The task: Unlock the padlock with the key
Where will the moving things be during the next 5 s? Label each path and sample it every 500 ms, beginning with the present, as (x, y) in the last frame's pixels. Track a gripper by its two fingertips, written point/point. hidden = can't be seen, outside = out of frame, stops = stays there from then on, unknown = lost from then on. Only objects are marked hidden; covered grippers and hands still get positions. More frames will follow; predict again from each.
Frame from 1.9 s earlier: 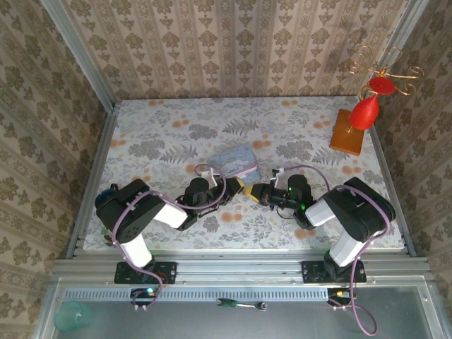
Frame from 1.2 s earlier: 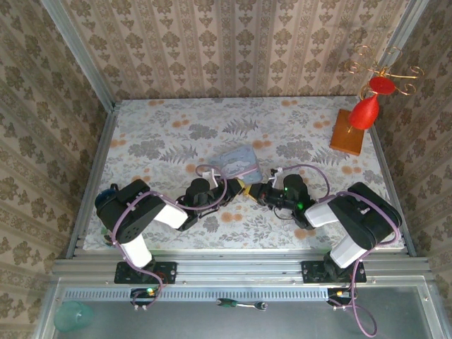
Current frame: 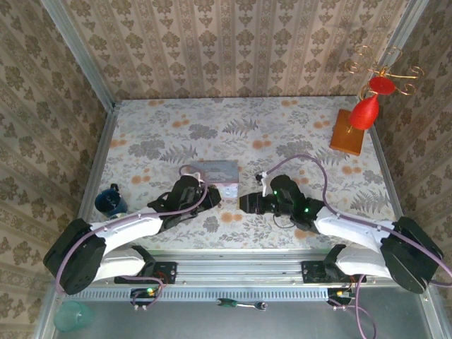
light blue tin box: (215, 179) (220, 182) (223, 182) (224, 184) (227, 186) (226, 186) (225, 186) (225, 186) (225, 185) stops
small silver padlock: (218, 201) (224, 205) (226, 206) (226, 208) (225, 210) (224, 210) (223, 210) (222, 210) (224, 208) (225, 206) (224, 203)
small key: (220, 206) (225, 210) (227, 212) (227, 215) (224, 218) (223, 219) (222, 219) (222, 219) (224, 217) (225, 214) (227, 213)
robot's left gripper: (218, 195)/(220, 194) (224, 199)/(226, 199) (226, 200)/(228, 199) (227, 202)/(229, 202) (228, 204)/(230, 204) (226, 204)/(229, 204) (225, 205)/(228, 205) (225, 205)/(228, 205) (226, 204)/(228, 204) (228, 203)/(231, 202) (219, 199)/(226, 197)
robot's right gripper: (238, 201)/(247, 199) (234, 227)/(242, 216) (230, 221)/(238, 212) (227, 217)/(235, 210) (226, 218)/(232, 212) (226, 217)/(233, 211) (223, 216)/(229, 211) (224, 215)/(228, 212) (226, 214)/(227, 213) stops

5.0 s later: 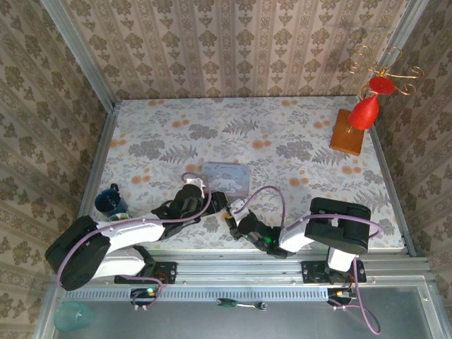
light blue tin box: (225, 182) (225, 182) (224, 181) (223, 180) (221, 178) (221, 177) (224, 177) (226, 176) (228, 176) (231, 175) (235, 174)
small silver padlock: (224, 203) (222, 202) (222, 201) (221, 201) (219, 200) (218, 199) (221, 198) (224, 197) (228, 197) (232, 195) (237, 193)
small key: (227, 213) (226, 211) (225, 211) (224, 211) (222, 210) (221, 210) (221, 212) (223, 212) (227, 212) (231, 211) (235, 207)
robot's left gripper: (219, 199)/(226, 197) (203, 194)/(212, 191) (184, 192)/(194, 189) (182, 188)/(193, 185) (188, 183)/(199, 181) (189, 183)/(201, 181) (199, 185)/(209, 185) (202, 185)/(212, 184) (203, 186)/(214, 185) (206, 184)/(217, 184) (214, 187)/(225, 186)
robot's right gripper: (228, 214)/(230, 212) (229, 214)/(235, 211) (228, 214)/(235, 209) (227, 208)/(236, 205) (223, 205)/(231, 202) (223, 205)/(233, 203) (224, 203)/(236, 201) (222, 204)/(231, 202) (229, 202)/(232, 203) (230, 199)/(232, 200) (240, 196)/(242, 197)

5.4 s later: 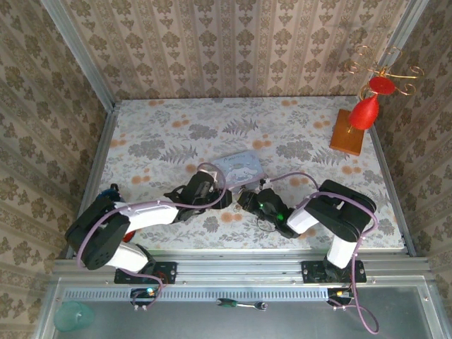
small silver padlock: (242, 191) (244, 191) (247, 190) (250, 190) (260, 199) (270, 208) (274, 214) (273, 217) stops
small key: (239, 205) (243, 203) (248, 201) (252, 199) (261, 207) (270, 216) (274, 221) (274, 224) (275, 227) stops
robot's left gripper: (220, 195)/(230, 196) (221, 195)/(232, 195) (215, 187)/(228, 187) (215, 186)/(227, 185) (206, 184)/(219, 182) (176, 188)/(190, 188) (173, 187)/(188, 190) stops
robot's right gripper: (241, 195)/(243, 196) (247, 192)/(248, 194) (248, 190)/(250, 192) (251, 191)/(252, 193) (257, 191)/(259, 192) (271, 198)/(273, 199) (271, 212)/(274, 212) (272, 217)/(275, 217) (273, 219)/(276, 219) (273, 219)/(280, 219) (275, 207)/(287, 207)

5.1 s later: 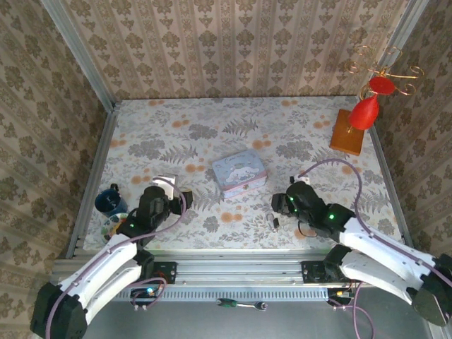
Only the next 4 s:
robot's left gripper: (173, 188)/(189, 191) (164, 174)/(189, 176) (145, 169)/(171, 167) (142, 167)/(168, 169) (137, 157)/(162, 158) stops
robot's right gripper: (276, 199)/(290, 200) (286, 187)/(310, 190) (291, 185)/(316, 185) (294, 181)/(322, 177) (304, 175)/(332, 174) (307, 165)/(333, 166) (307, 155)/(332, 156) stops

